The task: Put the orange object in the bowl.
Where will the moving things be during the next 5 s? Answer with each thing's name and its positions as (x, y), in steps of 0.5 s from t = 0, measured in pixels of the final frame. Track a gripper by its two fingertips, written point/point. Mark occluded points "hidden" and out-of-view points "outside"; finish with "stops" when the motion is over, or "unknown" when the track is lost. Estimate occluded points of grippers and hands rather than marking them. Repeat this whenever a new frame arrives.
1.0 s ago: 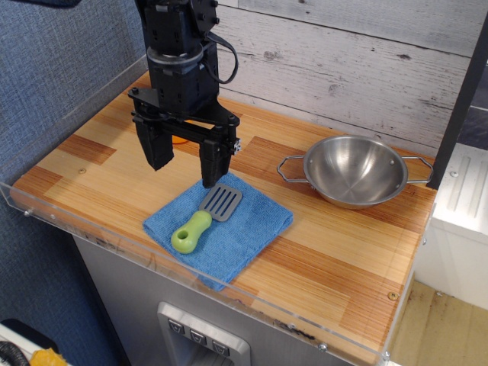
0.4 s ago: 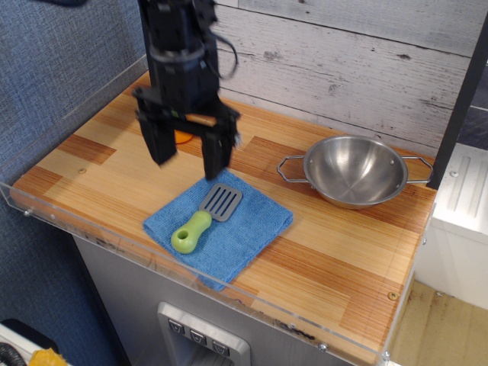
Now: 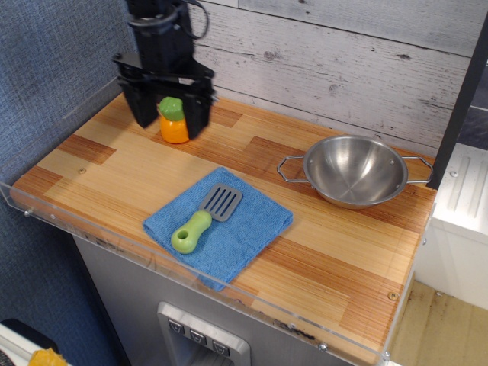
orange toy carrot with green top: (175, 122) (175, 121) (175, 120) (176, 120) (180, 120) (270, 120) (309, 134) (335, 153) (352, 166) stops
black robot gripper: (146, 126)/(194, 138) (143, 119)/(187, 128) (140, 112)/(181, 119) (155, 119)/(186, 124) (162, 117)/(192, 122) (249, 117)/(287, 126) (287, 130)/(328, 141) (313, 145)/(357, 159) (323, 158)/(374, 175) (255, 127)/(316, 138) (204, 115)/(265, 123)

